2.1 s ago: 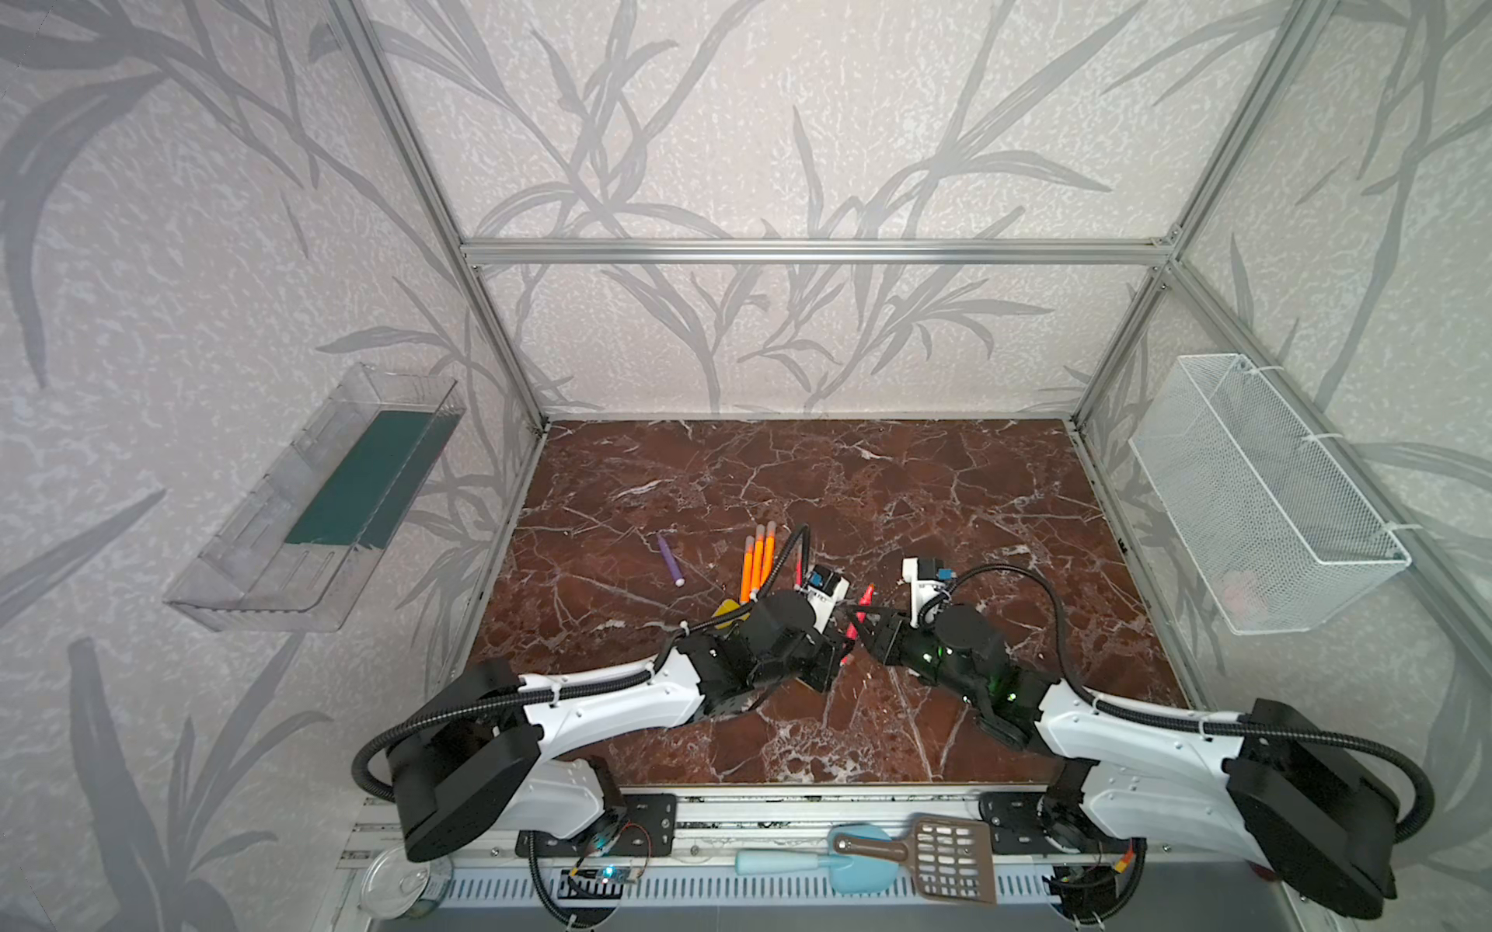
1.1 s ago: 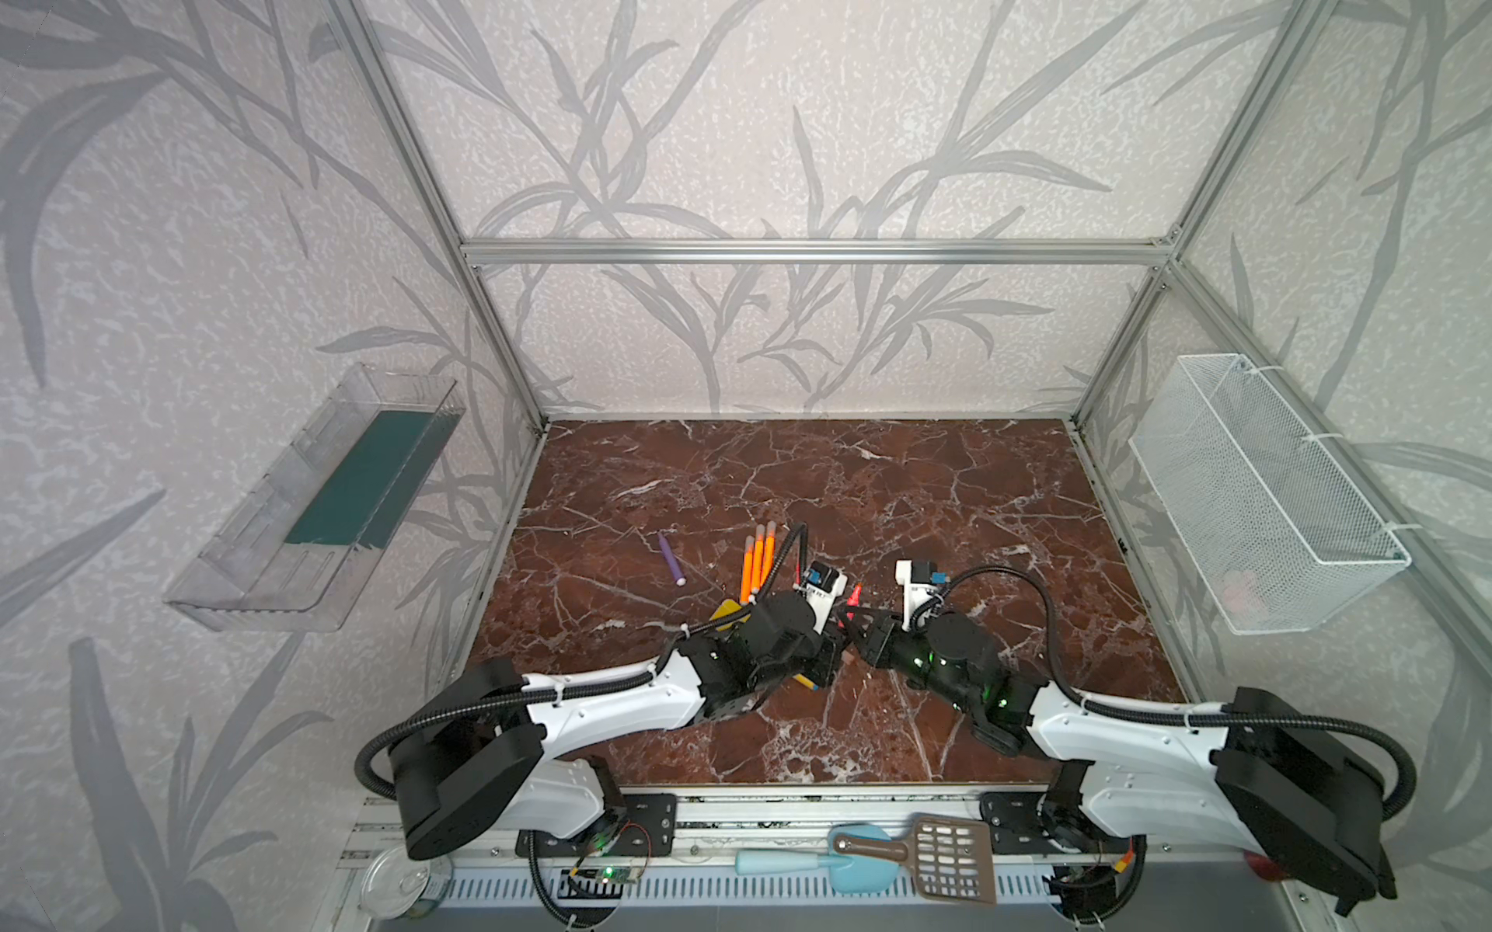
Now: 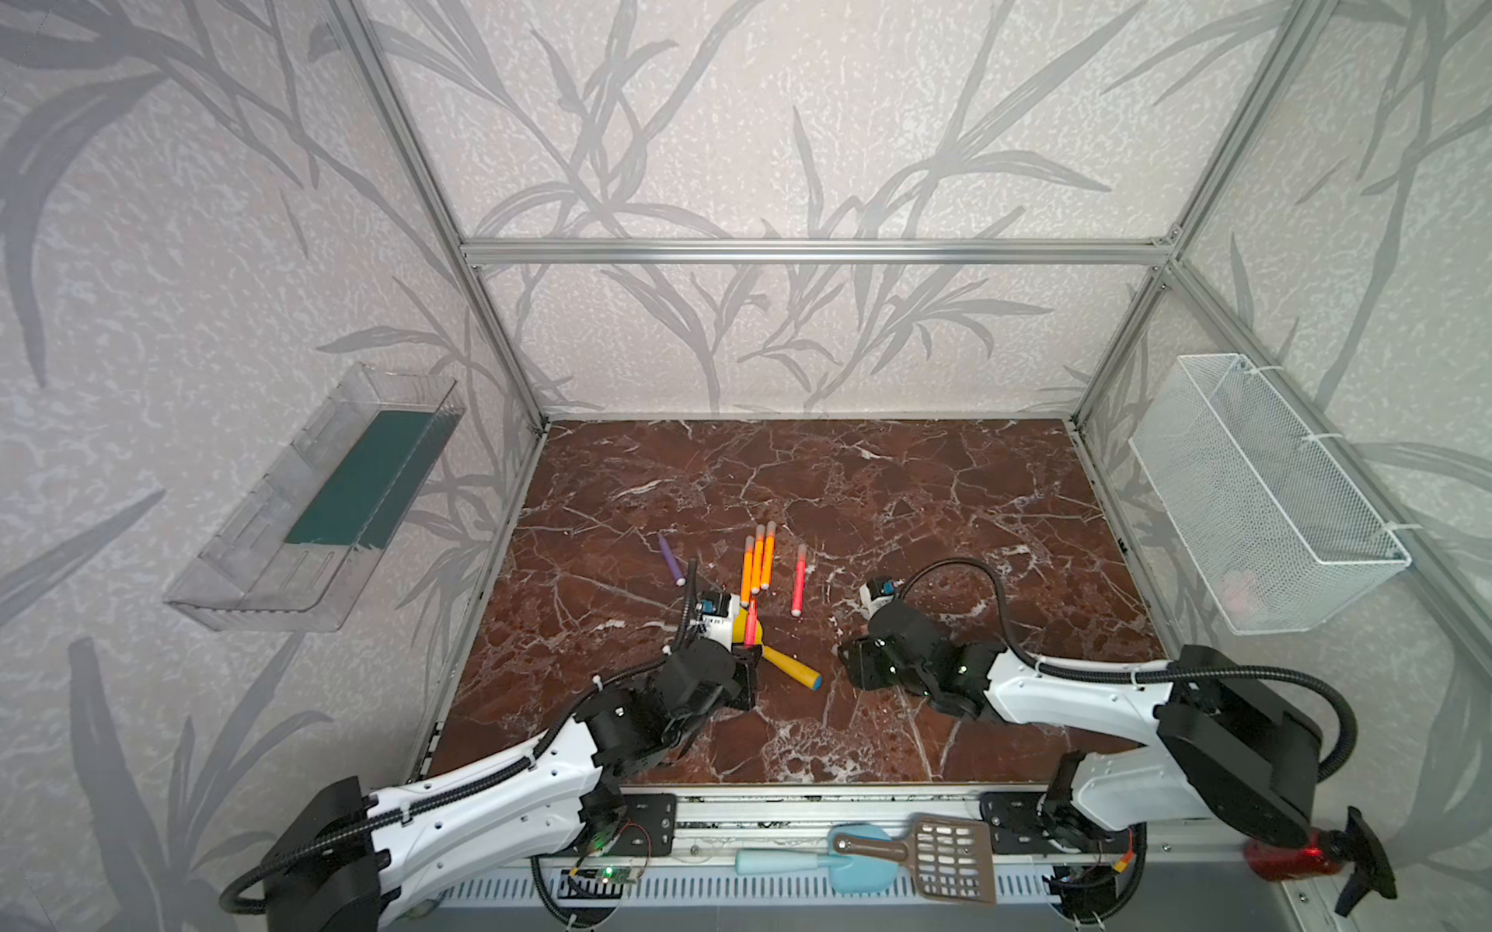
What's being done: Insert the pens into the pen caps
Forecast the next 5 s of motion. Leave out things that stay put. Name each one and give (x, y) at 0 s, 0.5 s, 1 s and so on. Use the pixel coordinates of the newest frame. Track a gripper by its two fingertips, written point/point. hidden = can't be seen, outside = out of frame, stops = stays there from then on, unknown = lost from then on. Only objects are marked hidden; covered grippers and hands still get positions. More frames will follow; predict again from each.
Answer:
pink pen: (748, 627) (748, 627) (748, 627) (748, 627) (748, 627) (773, 636) (805, 640) (818, 634) stops
translucent pen cap: (832, 676) hidden hidden hidden hidden hidden (867, 602) (832, 581) stops
robot's left gripper: (752, 649)/(758, 650) (750, 648)/(756, 649) (749, 649)/(755, 651) (749, 649)/(755, 651) (749, 650)/(755, 652) (775, 653)/(781, 655) (815, 655)/(820, 657) stops
robot's right gripper: (839, 652)/(869, 646) (816, 655)/(841, 644) (822, 663)/(843, 651) (832, 658)/(847, 650) (831, 651)/(840, 647) (878, 624)/(887, 622) (877, 600)/(884, 599) (832, 575)/(838, 575) stops

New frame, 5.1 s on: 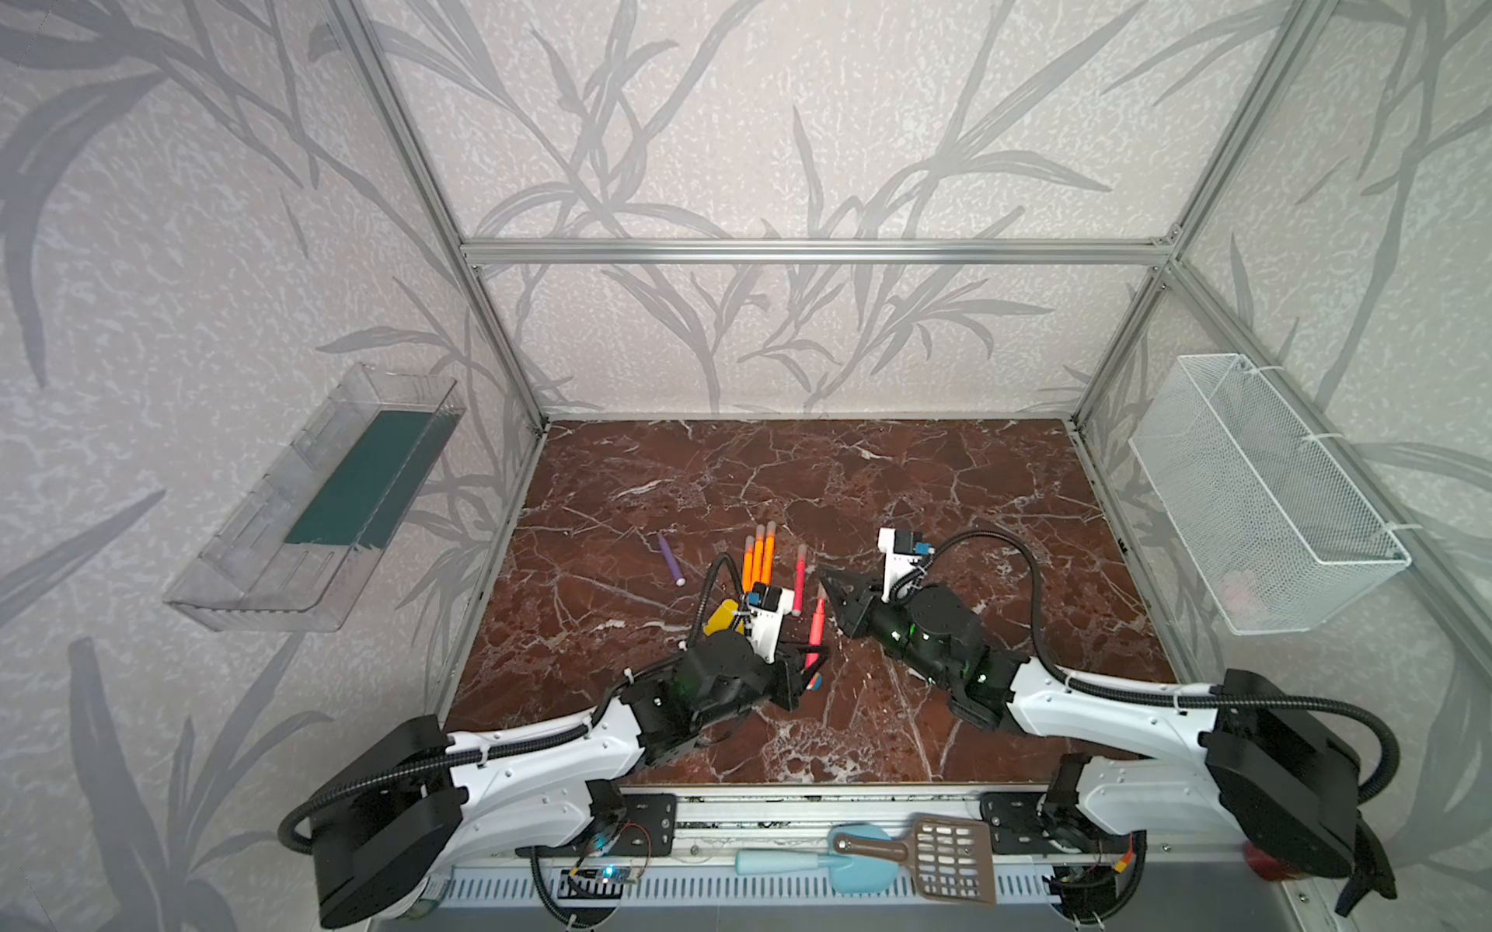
pink pen: (816, 631) (816, 634) (811, 634) (808, 626) (805, 620) (806, 622) (807, 625) (805, 627) (799, 629) (794, 632) (770, 599)
robot's left gripper: (820, 648)/(825, 650) (818, 650)/(823, 652) (817, 651)/(822, 653) (811, 649)/(816, 651) (810, 642)/(815, 645) (810, 642)/(815, 644) (814, 646)/(819, 649) (808, 636)/(814, 639) (797, 629)/(802, 632) (781, 637)/(786, 641) (766, 593)/(771, 595)
robot's right gripper: (822, 571)/(828, 571) (826, 587)/(830, 587) (812, 588)/(817, 588) (807, 594)/(816, 594) (832, 604)/(846, 603) (812, 586)/(832, 582) (785, 570)/(800, 568) (786, 571)/(792, 570) (773, 564)/(780, 564) (774, 581)/(781, 582) (795, 591)/(817, 591)

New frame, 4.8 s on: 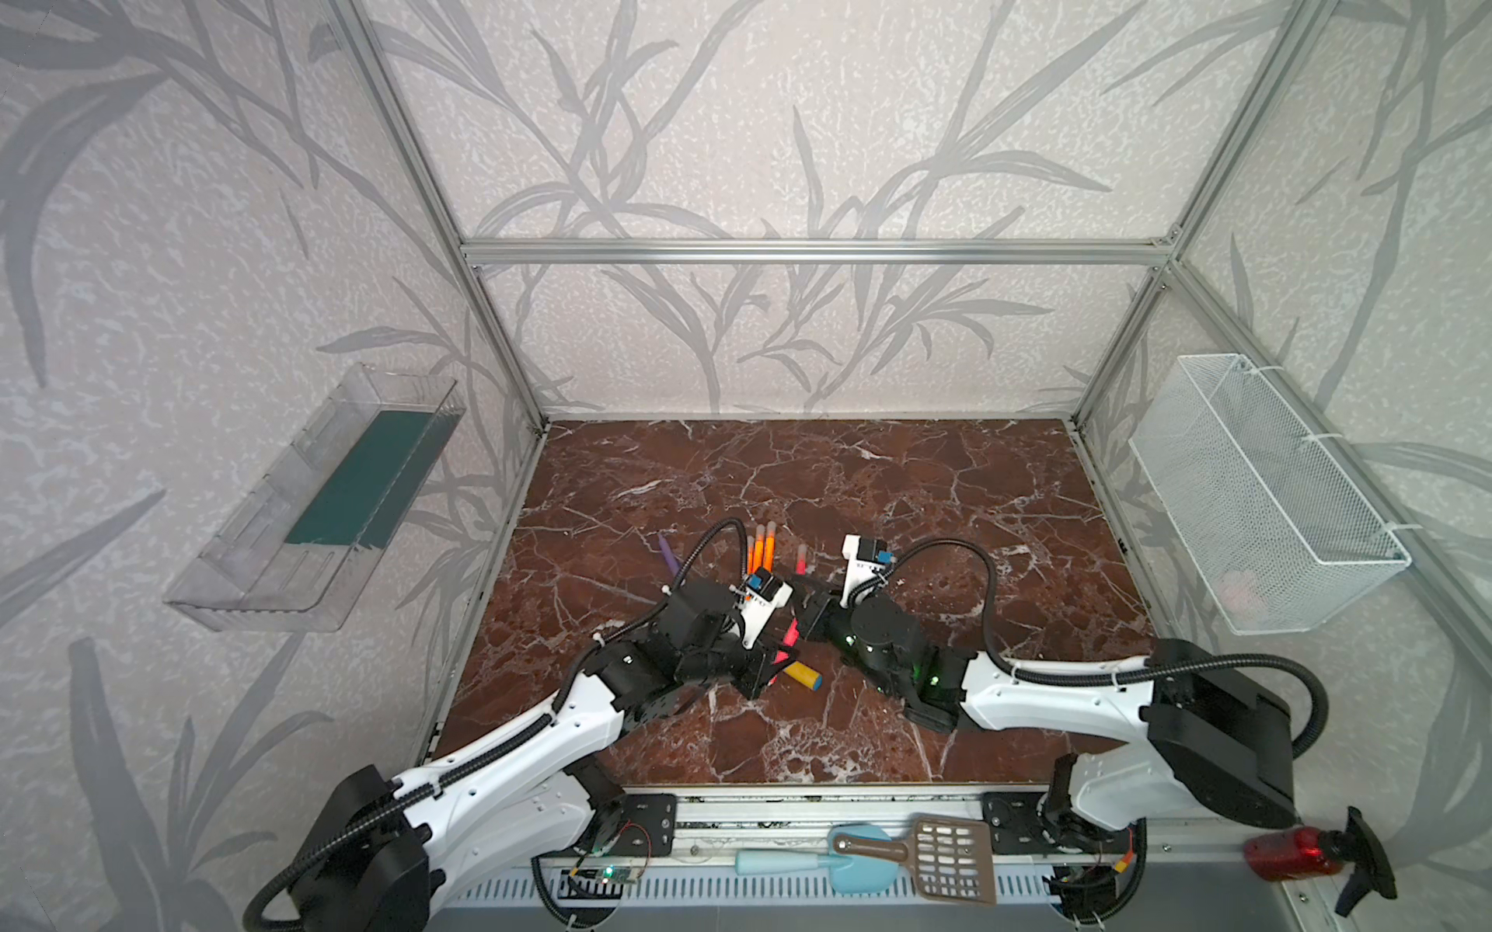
pink pen: (790, 634) (749, 559) (762, 565) hidden hidden hidden (786, 569) stops
pink capped pen: (797, 580) (797, 580) (797, 580) (799, 580) (802, 580) (839, 583) (861, 585) stops
translucent pen cap: hidden (752, 532) (766, 535) hidden hidden hidden (790, 541) stops
robot's left gripper: (787, 642)/(792, 646) (750, 583)/(756, 584) (762, 603)/(768, 604) (791, 588)/(797, 589) (789, 576)/(795, 577) (784, 575)/(797, 576) (781, 555)/(801, 558) (660, 577)/(677, 570) (663, 586)/(678, 579) (662, 573)/(681, 564) (665, 571)/(680, 565)
robot's right gripper: (785, 582)/(792, 583) (899, 565)/(945, 570) (978, 608)/(1023, 632) (973, 597)/(1005, 623) (962, 581)/(993, 600) (965, 597)/(1000, 619) (957, 595)/(993, 618) stops

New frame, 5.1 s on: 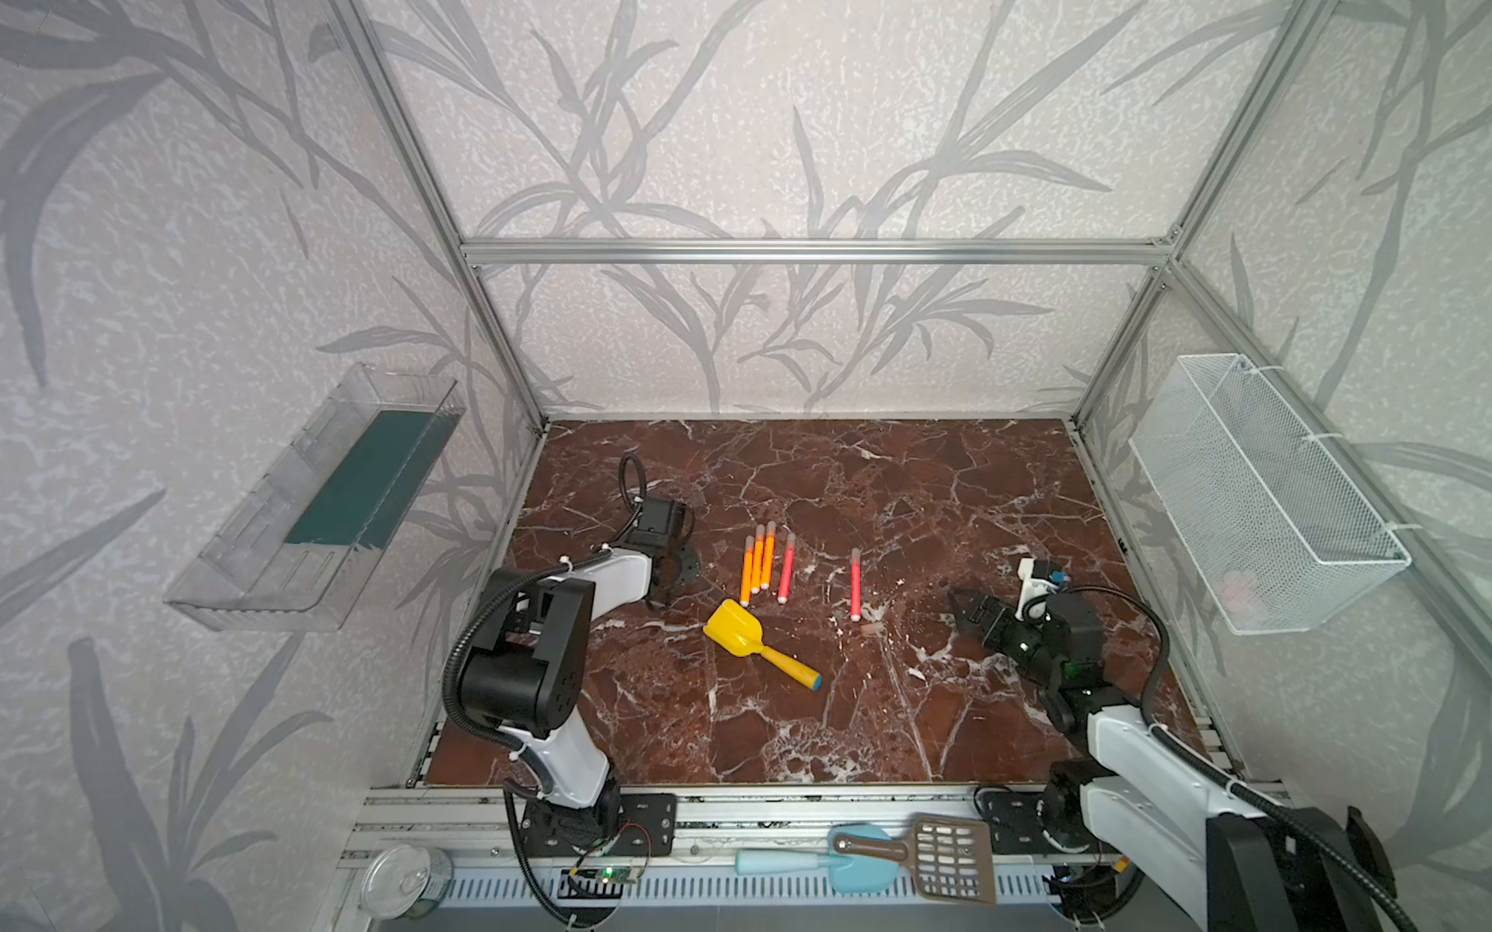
purple pen: hidden hidden hidden (769, 565) (845, 614) (855, 619) (854, 626) (853, 630) (843, 625) (823, 612) (764, 587)
robot's left gripper: (666, 572)/(680, 566) (671, 568)/(676, 566) (681, 571)/(686, 569) (760, 584)/(765, 585) (839, 638)/(843, 642) (844, 638)/(848, 642) (848, 641)/(852, 645) (849, 636)/(863, 651) (853, 638)/(863, 648) (834, 632)/(840, 637) (756, 595)/(763, 597)
robot's right gripper: (949, 592)/(989, 609) (949, 592)/(989, 609) (949, 593)/(989, 610) (931, 598)/(967, 604) (854, 622)/(883, 619) (848, 617)/(864, 615) (845, 613)/(852, 612) (843, 615)/(849, 614) (839, 616)/(845, 615) (834, 616)/(855, 615) (864, 638)/(894, 639)

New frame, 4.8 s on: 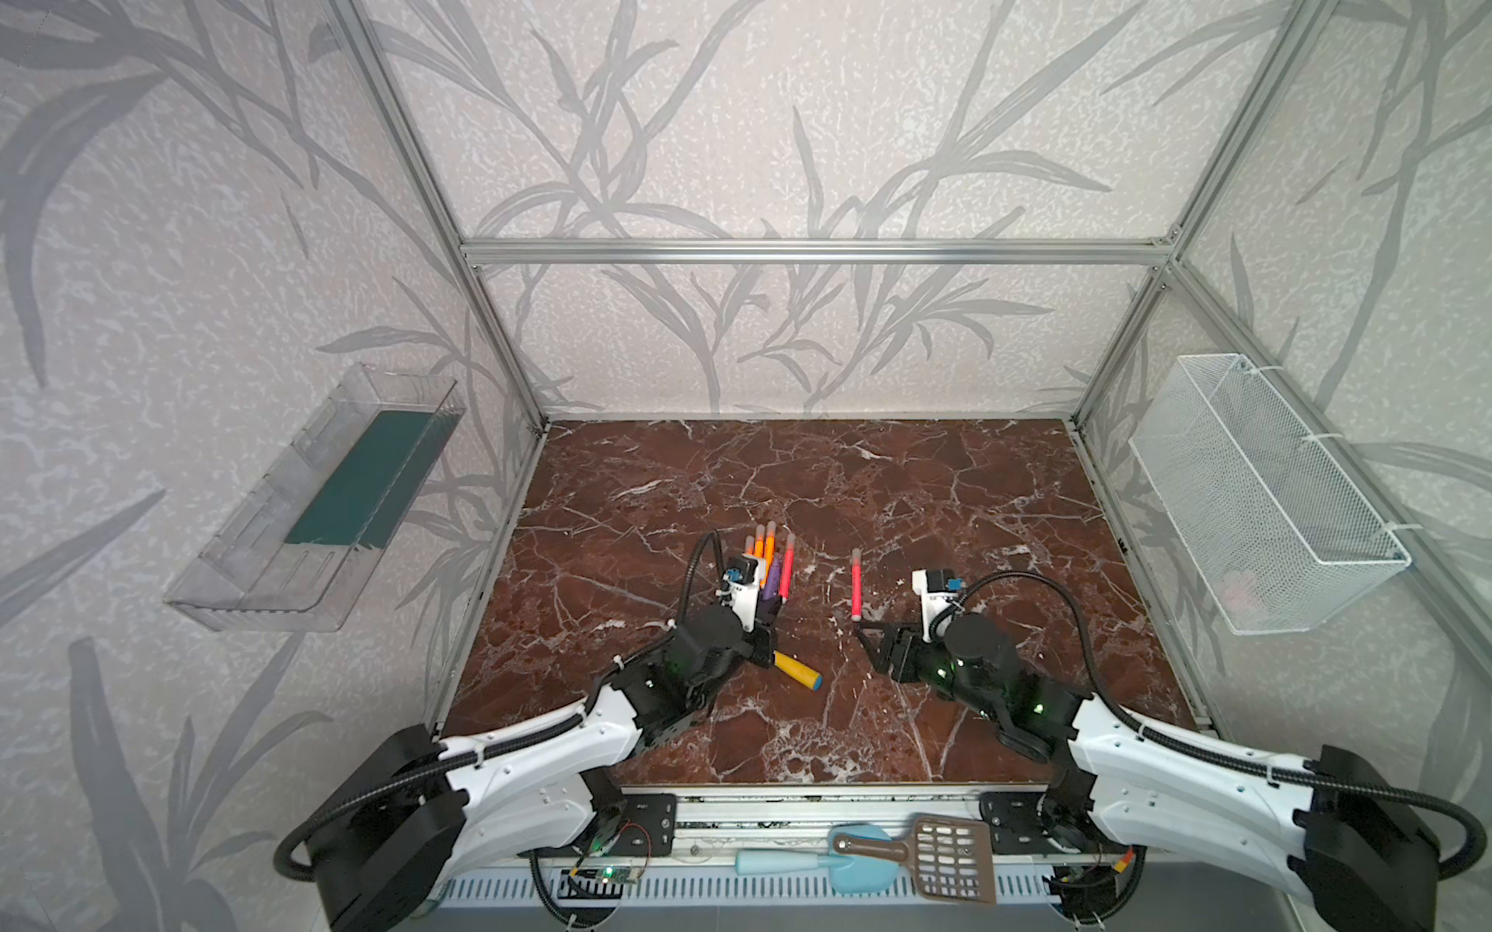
purple pen: (772, 587) (750, 586) (732, 585) (732, 585) (732, 585) (732, 585) (732, 586) (732, 587) (732, 587) (740, 591) (782, 611)
robot's left gripper: (771, 596)/(778, 599) (740, 604)/(747, 606) (734, 603)/(741, 605) (733, 603)/(740, 605) (731, 604)/(739, 606) (731, 605)/(739, 606) (732, 607)/(739, 608) (732, 607)/(739, 609) (732, 607)/(739, 609) (736, 610)/(743, 611) (788, 627)/(794, 630)
robot's right gripper: (855, 626)/(883, 626) (862, 656)/(895, 657) (841, 640)/(875, 642) (844, 622)/(879, 624) (835, 614)/(867, 614) (859, 620)/(875, 620) (855, 612)/(871, 611) (857, 613)/(871, 611) (855, 616)/(871, 614) (861, 621)/(870, 620) (873, 586)/(881, 586)

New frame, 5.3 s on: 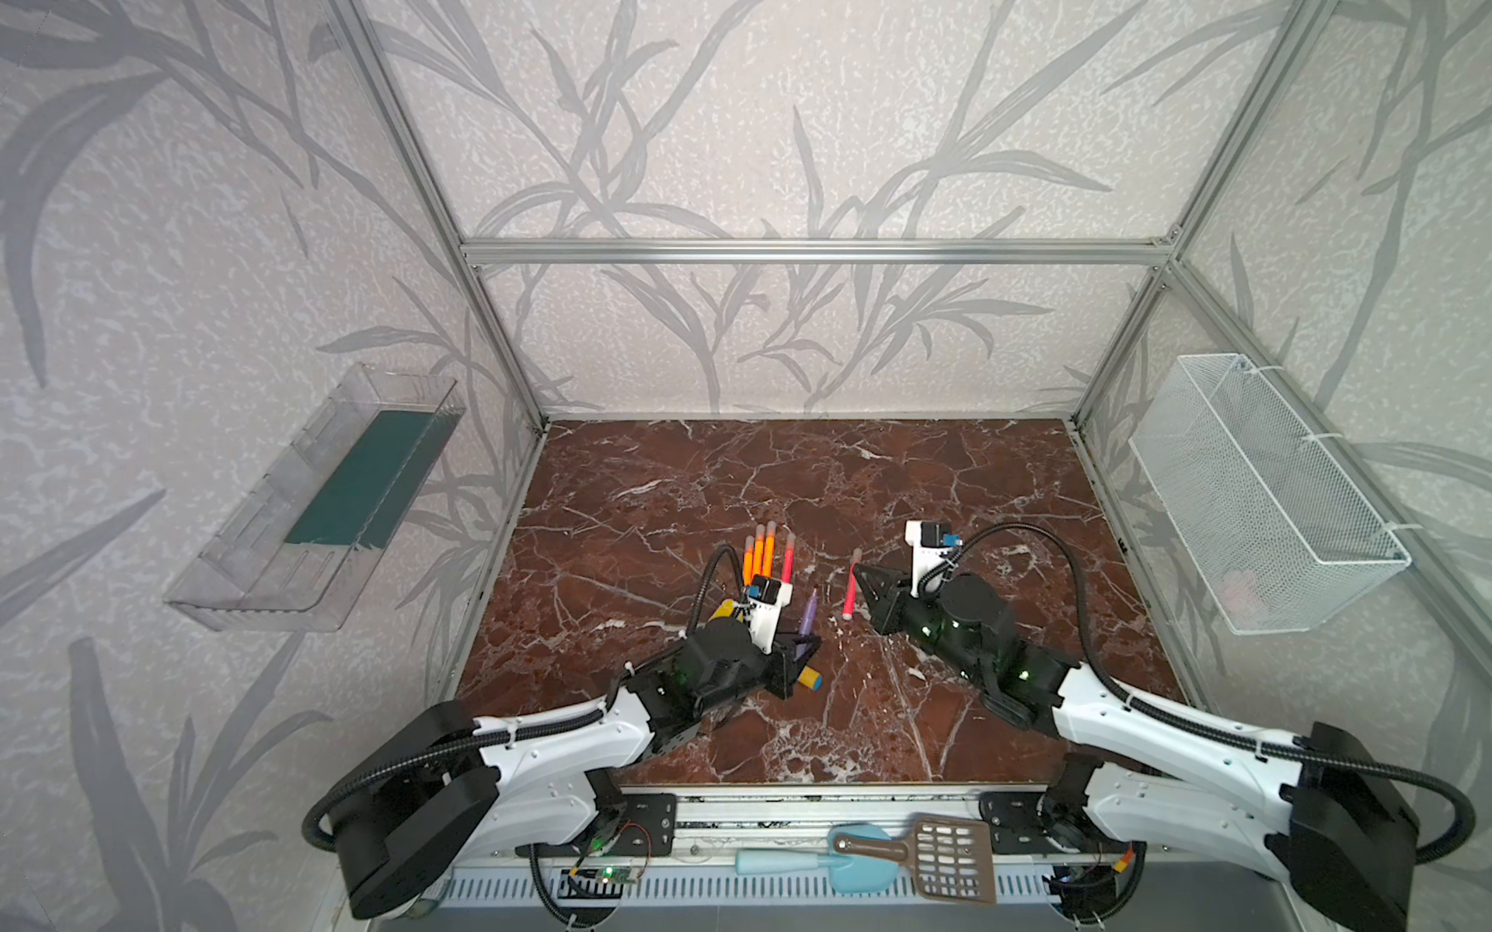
purple pen: (804, 622) (816, 615) (818, 614) (818, 611) (818, 608) (816, 608) (808, 597) stops
translucent pen cap: (853, 569) (831, 563) (824, 557) (822, 558) (821, 560) (821, 564) (814, 559) (811, 555) (813, 563) hidden hidden
robot's left gripper: (812, 637)/(817, 640) (824, 634)/(829, 636) (827, 632)/(832, 635) (826, 631)/(831, 634) (827, 622)/(833, 624) (824, 621)/(829, 623) (819, 612)/(824, 615) (815, 604)/(820, 607) (821, 615)/(827, 618) (821, 614)/(826, 617) (817, 599)/(822, 602)
robot's right gripper: (855, 568)/(862, 567) (834, 560)/(840, 559) (824, 551)/(831, 551) (824, 551)/(830, 551) (820, 557)/(826, 557) (818, 563)/(824, 563) (811, 586)/(819, 585) (820, 581)/(838, 576) (799, 544)/(818, 543) stops

